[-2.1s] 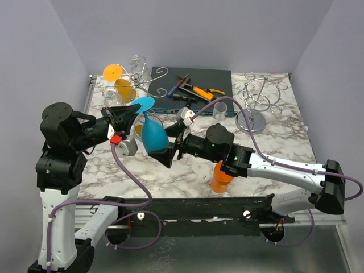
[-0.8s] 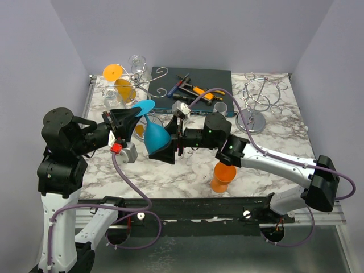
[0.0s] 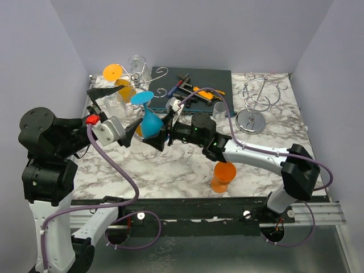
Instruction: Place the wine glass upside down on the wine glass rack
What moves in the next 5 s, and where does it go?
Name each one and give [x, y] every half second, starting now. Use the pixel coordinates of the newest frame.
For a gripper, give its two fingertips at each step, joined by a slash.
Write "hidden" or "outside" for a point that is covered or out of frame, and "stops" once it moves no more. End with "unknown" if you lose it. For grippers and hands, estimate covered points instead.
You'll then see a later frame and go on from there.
blue wine glass: [149, 117] [145, 113] [144, 111] [143, 109] [140, 109] [137, 114] [138, 116] [141, 117] [142, 116] [142, 115] [139, 118]
robot's left gripper: [125, 86]/[143, 116] [122, 83]/[142, 110] [119, 84]/[140, 108] [118, 85]/[139, 108] [116, 84]/[137, 107] [115, 85]/[136, 107] [114, 84]/[135, 106] [111, 83]/[132, 102] [113, 80]/[135, 98] [116, 75]/[138, 90] [116, 74]/[138, 88]
robot's right gripper: [144, 139]/[152, 125] [139, 134]/[147, 122] [137, 132]/[146, 120] [135, 128]/[144, 117] [133, 127]/[142, 116] [131, 136]/[140, 123] [132, 136]/[140, 123] [135, 137]/[146, 122] [143, 140]/[155, 124] [155, 141]/[167, 124] [160, 108]/[175, 92]

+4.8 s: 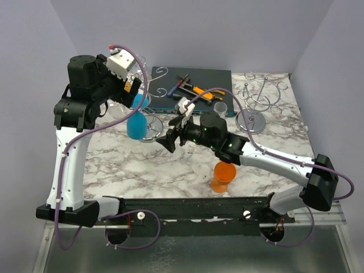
robot's left gripper: [116, 76]/[138, 91] [116, 73]/[139, 85] [115, 70]/[136, 80] [118, 73]/[135, 83] [118, 71]/[134, 80] [120, 72]/[133, 80] [118, 74]/[131, 82] [118, 74]/[132, 82] stops
robot's right gripper: [157, 138]/[169, 122] [174, 66]/[191, 57] [165, 68]/[179, 64] [163, 68]/[172, 65] [165, 68]/[166, 68] [165, 75]/[166, 75] [162, 82]/[168, 81] [162, 56]/[172, 55] [162, 66]/[169, 66] [162, 70]/[165, 71] [164, 71]/[165, 71]

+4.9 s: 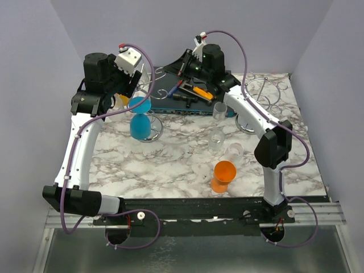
blue wine glass: [140, 119] [135, 120] [131, 119] [125, 118] [122, 118] stops
clear ribbed goblet: [216, 141] [216, 141] [216, 141] [216, 141] [216, 141] [216, 141] [216, 141] [216, 141] [211, 137] [204, 117] [191, 96]
yellow wine glass: [121, 86] [126, 84] [131, 82] [135, 82] stops
clear stemmed glass: [139, 70] [145, 72] [151, 74] [155, 76] [157, 78] stops
clear stemmed glass: [114, 105] [113, 99] [112, 94] hidden hidden hidden hidden hidden hidden hidden hidden
robot's left gripper: [120, 73]/[134, 82] [120, 73]/[135, 82] [121, 73]/[136, 82] [120, 74]/[134, 83] [119, 75]/[134, 85] [115, 80]/[135, 92] [109, 70]/[133, 84] [108, 76]/[133, 88] [108, 77]/[133, 90] [113, 81]/[137, 95] [132, 87]/[149, 101]
robot's right gripper: [163, 71]/[164, 71] [167, 74]/[168, 74] [171, 81]/[172, 81] [171, 87]/[171, 87] [168, 92]/[171, 93] [175, 90]/[188, 92] [192, 115]/[210, 115] [202, 137]/[216, 136] [206, 139]/[208, 139] [197, 117]/[198, 116] [194, 92]/[194, 92]

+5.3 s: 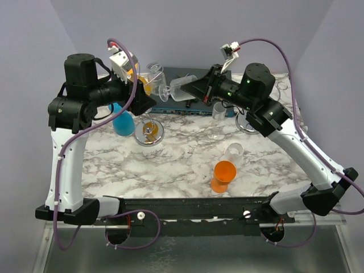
clear ribbed goblet: [179, 89] [172, 84] [167, 90] [161, 108] [158, 119] [158, 119] [160, 120] [161, 119] [159, 117] [155, 115] [151, 114]
robot's left gripper: [142, 89]/[156, 101] [150, 86]/[162, 96] [152, 87]/[153, 88] [144, 97]/[145, 99] [149, 105]/[149, 106] [151, 102]/[151, 104] [151, 103]/[151, 106] [144, 90]/[152, 117] [135, 87]/[147, 112] [129, 85]/[142, 104] [128, 83]/[139, 96]
robot's right gripper: [182, 86]/[182, 86] [176, 82]/[176, 82] [171, 94]/[173, 93] [181, 116]/[188, 109] [171, 129]/[174, 118] [158, 141]/[161, 127] [156, 137]/[159, 126] [159, 137]/[165, 127] [155, 134]/[162, 125] [150, 131]/[157, 121] [147, 130]/[154, 120]

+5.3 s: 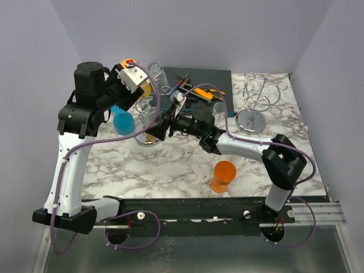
robot's left gripper: [127, 81]/[138, 93] [131, 83]/[137, 89] [131, 81]/[136, 87] [133, 78]/[139, 85] [132, 77]/[138, 84] stops
robot's right gripper: [146, 130]/[152, 120] [144, 128]/[151, 118] [141, 129]/[147, 119] [139, 132]/[144, 120] [141, 135]/[146, 122] [141, 133]/[147, 120] [139, 132]/[144, 117] [143, 129]/[150, 114] [140, 127]/[147, 113] stops

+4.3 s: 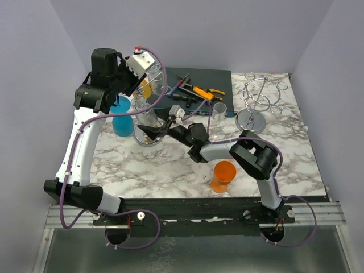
robot's left gripper: [132, 76]/[138, 82] [132, 76]/[138, 82] [132, 76]/[138, 82] [132, 76]/[138, 82] [132, 76]/[138, 81] [130, 74]/[139, 83] [123, 78]/[138, 92] [125, 87]/[140, 100] [126, 90]/[140, 103] [129, 91]/[142, 105] [131, 91]/[144, 104]

